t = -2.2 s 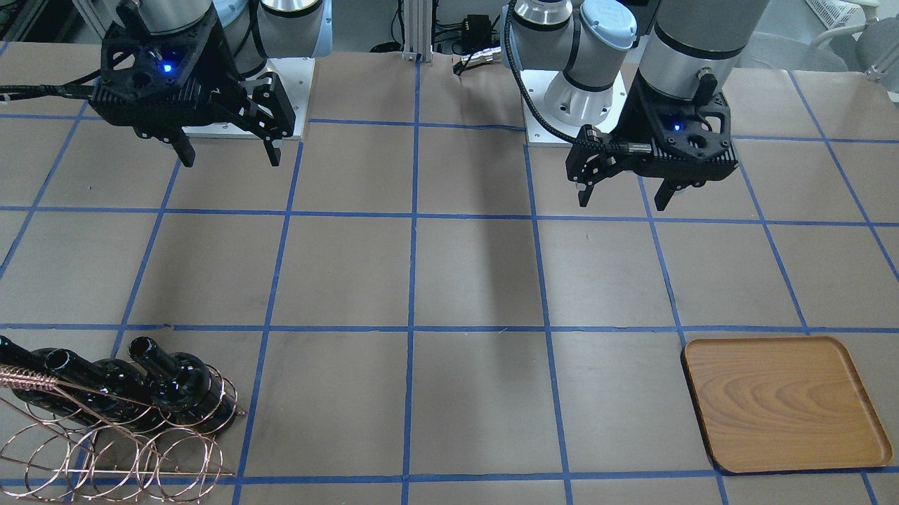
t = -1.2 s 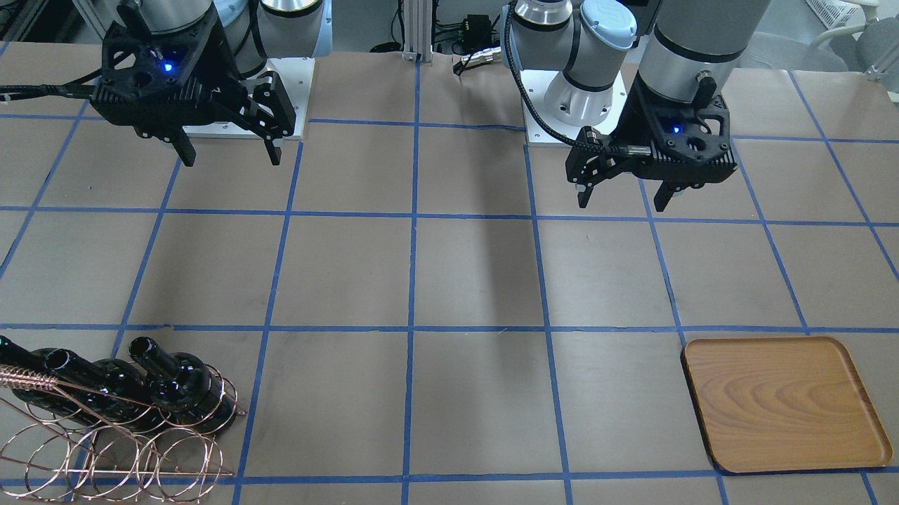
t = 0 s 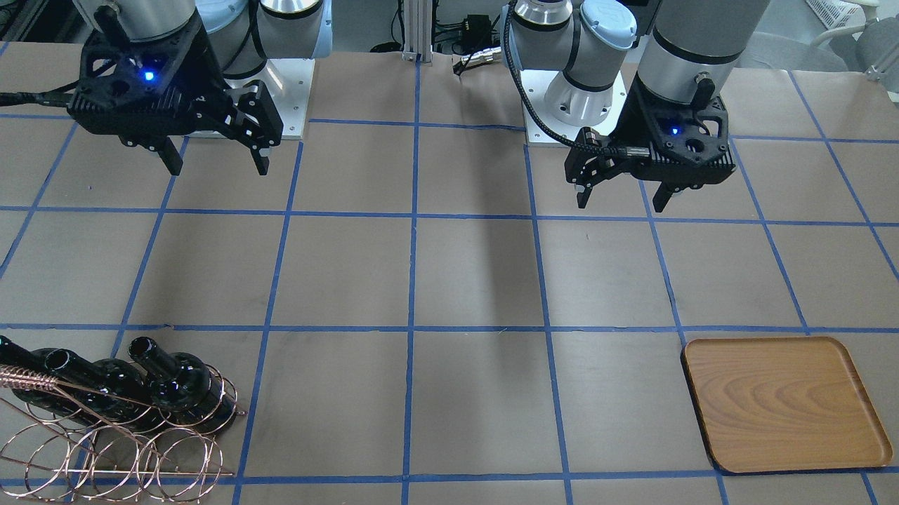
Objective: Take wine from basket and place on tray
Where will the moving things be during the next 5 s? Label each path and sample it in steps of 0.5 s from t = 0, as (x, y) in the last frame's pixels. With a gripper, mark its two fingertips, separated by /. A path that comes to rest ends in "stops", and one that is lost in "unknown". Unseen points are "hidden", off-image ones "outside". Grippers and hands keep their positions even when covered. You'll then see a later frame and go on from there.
dark wine bottle: (112, 386) (112, 386) (112, 386) (112, 386) (112, 386) (107, 372) (107, 348) (130, 288) (171, 238) (270, 221) (333, 223)
robot's left gripper: (652, 208)/(583, 205) (652, 208)/(583, 205) (652, 208)/(583, 205) (652, 208)/(583, 205) (653, 208)/(584, 205) (653, 208)/(584, 206) (658, 207)/(589, 205) (665, 207)/(595, 206) (695, 210)/(625, 209) (742, 212)/(672, 213) (781, 213)/(710, 214)
robot's right gripper: (263, 178)/(184, 178) (187, 253)/(105, 256) (119, 329)/(35, 338) (113, 360)/(34, 370) (98, 367)/(59, 372) (85, 360)/(56, 363) (66, 303)/(33, 306) (55, 205)/(20, 207) (147, 183)/(119, 184) (278, 177)/(253, 176) (361, 187)/(338, 186)

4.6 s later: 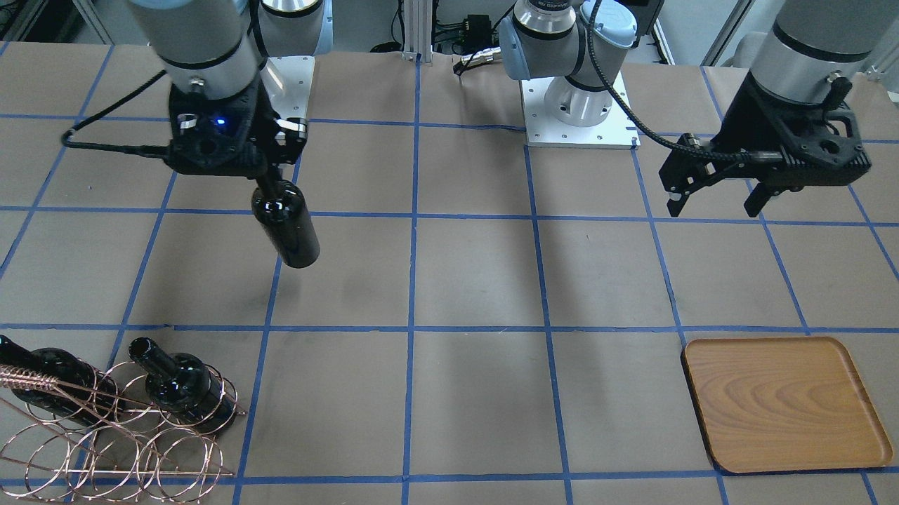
dark wine bottle: (285, 219) (342, 223) (398, 228) (439, 232) (471, 236) (474, 235) (478, 234) stops
robot's left gripper: (752, 213)/(681, 213) (782, 213)/(712, 214) (782, 213)/(713, 214) (780, 214)/(710, 214) (776, 214)/(706, 214) (776, 214)/(706, 214) (776, 214)/(706, 215) (774, 215)/(704, 215) (773, 215)/(703, 215) (769, 214)/(700, 214) (738, 216)/(668, 214)
robot's right gripper: (293, 178)/(269, 178) (372, 187)/(350, 186) (419, 187)/(398, 187) (460, 191)/(439, 190) (483, 193)/(462, 192) (487, 192)/(467, 191) (490, 192)/(469, 190) (492, 192)/(471, 190) (511, 191)/(465, 189) (507, 185)/(446, 184) (433, 191)/(365, 190)

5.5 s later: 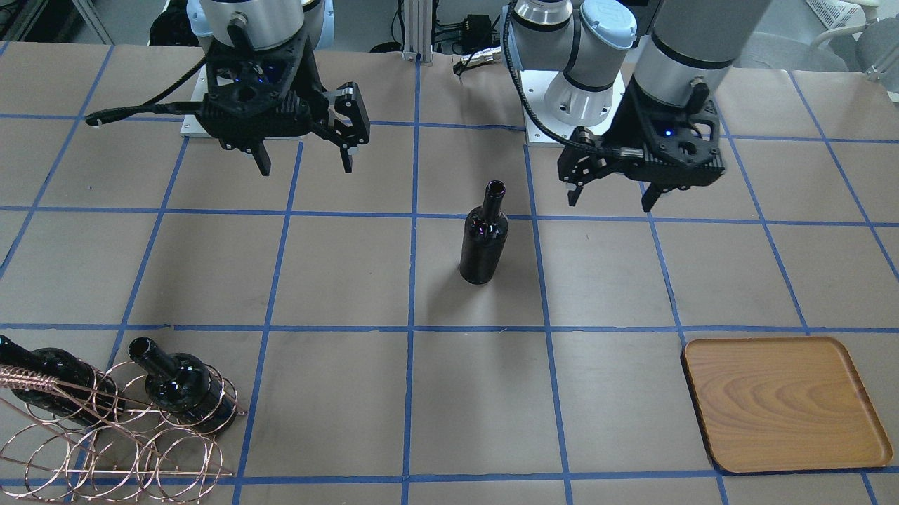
dark wine bottle: (483, 238) (483, 238) (483, 238) (483, 238) (483, 238) (524, 253) (573, 269) (642, 293) (749, 329) (793, 350) (807, 365)
robot's left gripper: (641, 208)/(574, 203) (554, 190)/(492, 183) (535, 195)/(477, 188) (524, 211)/(472, 204) (516, 213)/(479, 209) (508, 210)/(490, 208) (548, 219)/(526, 217) (695, 256)/(671, 253) (815, 294)/(790, 290) (872, 325)/(847, 321) (881, 343)/(858, 339)
robot's right gripper: (350, 172)/(276, 174) (312, 169)/(235, 170) (304, 157)/(226, 157) stops

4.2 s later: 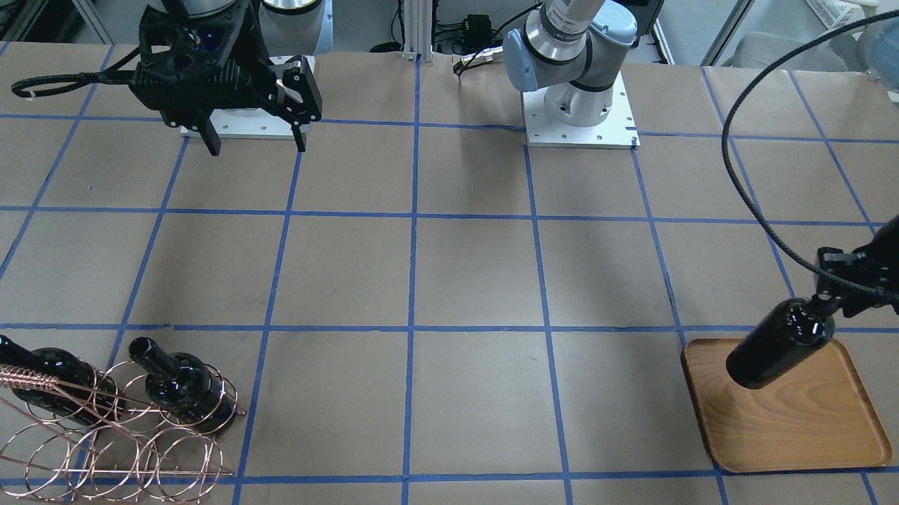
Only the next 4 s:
dark wine bottle: (784, 341) (798, 355) (811, 369) (822, 380) stops
robot's left gripper: (839, 306)/(814, 301) (878, 334)/(854, 329) (881, 346)/(859, 342) (886, 353)/(858, 348) outside/(841, 304) (813, 235)/(738, 234) (674, 225)/(601, 222) (656, 209)/(585, 207) (647, 174)/(578, 174)

